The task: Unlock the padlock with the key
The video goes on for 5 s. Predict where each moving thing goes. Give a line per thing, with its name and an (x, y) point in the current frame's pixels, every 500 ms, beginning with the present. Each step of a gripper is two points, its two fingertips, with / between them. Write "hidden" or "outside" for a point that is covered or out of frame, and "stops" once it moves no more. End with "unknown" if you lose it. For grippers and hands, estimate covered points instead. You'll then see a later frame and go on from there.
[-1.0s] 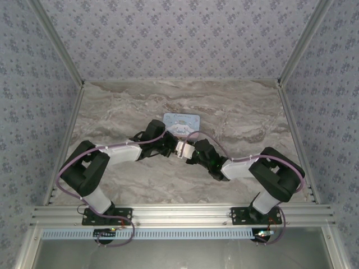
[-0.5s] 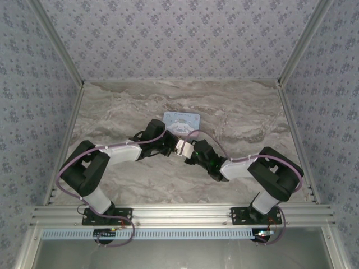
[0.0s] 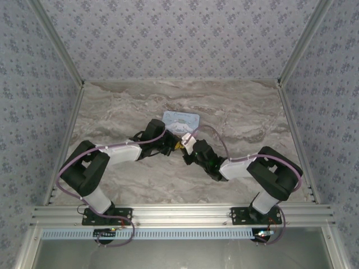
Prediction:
light blue cartoon tin box: (181, 125) (181, 125) (181, 124) (181, 124) (181, 124) (181, 124) (178, 127) (176, 130) stops
small teal padlock: hidden hidden (183, 139) (181, 141) (179, 143) (179, 143) (180, 146) (180, 148) stops
small metal key: hidden hidden (185, 143) (182, 146) (179, 148) (178, 149) (177, 151) stops
robot's left gripper: (180, 143)/(181, 142) (174, 146)/(178, 138) (155, 140)/(163, 129) (146, 143)/(156, 130) (149, 128)/(162, 117) (159, 128)/(169, 122) (160, 136)/(167, 129) (158, 141)/(165, 135) stops
robot's right gripper: (183, 145)/(183, 145) (186, 143)/(186, 143) (186, 144)/(186, 144) (183, 144)/(184, 145) (188, 143)/(194, 149) (188, 143)/(196, 147) (188, 137)/(195, 139) (192, 138)/(198, 140) (185, 145)/(189, 145) (181, 145)/(184, 145) (180, 145)/(183, 145)

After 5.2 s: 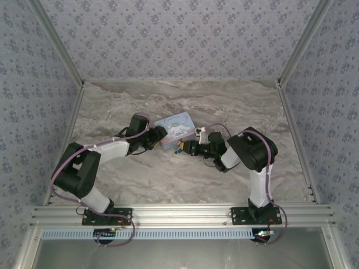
small teal padlock: (179, 149) (181, 148) (184, 142) (190, 140) (199, 147) (200, 160) (202, 172) stops
small metal key: (176, 153) (178, 151) (183, 146) (188, 144) (198, 152) (200, 164) (202, 177) stops
robot's left gripper: (159, 142)/(166, 135) (159, 142)/(166, 135) (158, 142)/(166, 134) (151, 142)/(164, 131) (131, 134)/(147, 126) (123, 140)/(140, 132) (121, 142)/(139, 133) (104, 134)/(125, 128) (91, 143)/(111, 137) (97, 136)/(116, 133) (102, 129)/(121, 127)
robot's right gripper: (181, 145)/(182, 145) (184, 144)/(184, 144) (188, 139)/(188, 139) (194, 138)/(195, 138) (200, 143)/(200, 143) (205, 171)/(205, 171) (203, 166)/(208, 166) (229, 133)/(247, 134) (247, 144)/(267, 149) (243, 132)/(262, 135) (240, 126)/(259, 127)

